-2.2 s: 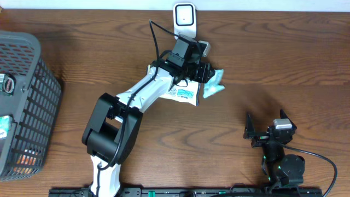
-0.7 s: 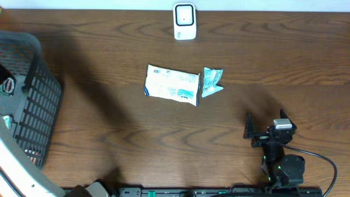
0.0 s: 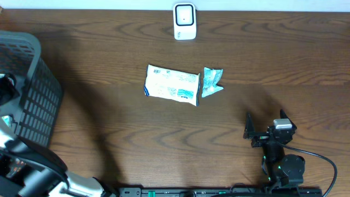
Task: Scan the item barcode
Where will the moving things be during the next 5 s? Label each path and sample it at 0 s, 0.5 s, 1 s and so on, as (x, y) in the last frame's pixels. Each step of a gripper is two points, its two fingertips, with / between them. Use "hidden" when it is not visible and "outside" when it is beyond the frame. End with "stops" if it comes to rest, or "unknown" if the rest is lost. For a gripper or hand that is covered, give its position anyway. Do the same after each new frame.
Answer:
small teal tissue pack: (3, 126) hidden hidden hidden hidden (11, 45) (71, 37) hidden hidden hidden hidden
robot's left gripper: outside/(9, 97) outside/(15, 118) outside/(17, 126) (1, 135)/(8, 132) (3, 125)/(4, 125) outside (80, 42)/(81, 42) (128, 50)/(129, 50) (129, 76)/(130, 76) (130, 80)/(140, 78) (118, 70)/(144, 68)

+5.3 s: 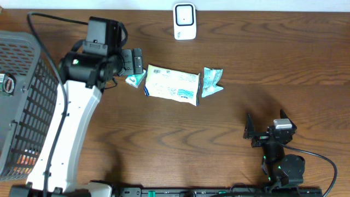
robot's left gripper: (107, 61)/(138, 60) (14, 62)/(48, 37) outside outside outside/(9, 124) (15, 156)/(26, 135) (22, 159)/(31, 140) (25, 163)/(30, 153) (28, 158)/(29, 157) outside outside

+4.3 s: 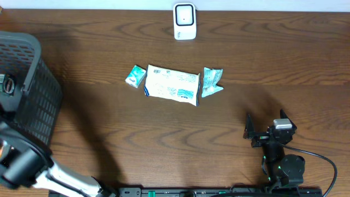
small orange tissue pack: hidden hidden hidden hidden (122, 87) (124, 90) (130, 92) stops
robot's left gripper: (10, 145)/(10, 144) outside (52, 34)/(53, 33) (122, 61)/(123, 61) (123, 81)/(124, 81) (129, 89)/(130, 89) (127, 92)/(139, 90) (114, 66)/(137, 64) (45, 41)/(80, 31) outside/(4, 10) outside

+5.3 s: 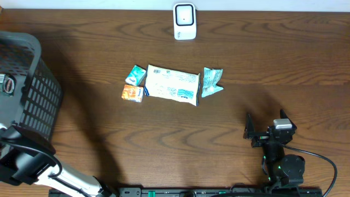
robot's left gripper: outside outside/(13, 76) outside/(17, 80) outside/(17, 81) outside/(15, 87) outside/(14, 85) (1, 87)/(13, 86) (2, 88)/(12, 86) outside/(6, 83) outside/(6, 77) outside/(15, 83)

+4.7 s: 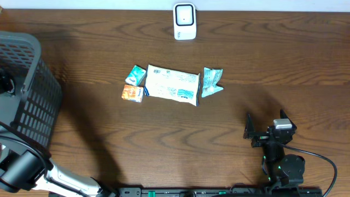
dark green box with round logo: (7, 84) (7, 84) (7, 84) (7, 84) hidden hidden hidden hidden (77, 20) (124, 39) (144, 51)
robot's left gripper: outside/(8, 76) outside/(16, 83) outside/(18, 86) (3, 89)/(12, 86) (5, 89)/(11, 88) outside outside outside (95, 24)/(100, 23) (130, 42)/(135, 42) (154, 50)/(159, 50)

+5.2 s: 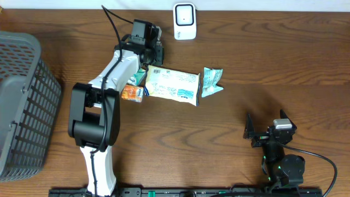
robot's left gripper: (156, 56)/(161, 56) (154, 53)/(160, 53) (152, 49)/(160, 49) (148, 42)/(157, 43) (119, 63)/(149, 67) (102, 121)/(134, 124) (94, 138)/(128, 140) (75, 167)/(111, 171) (78, 168)/(113, 168) (89, 132)/(121, 131) (91, 124)/(122, 120)

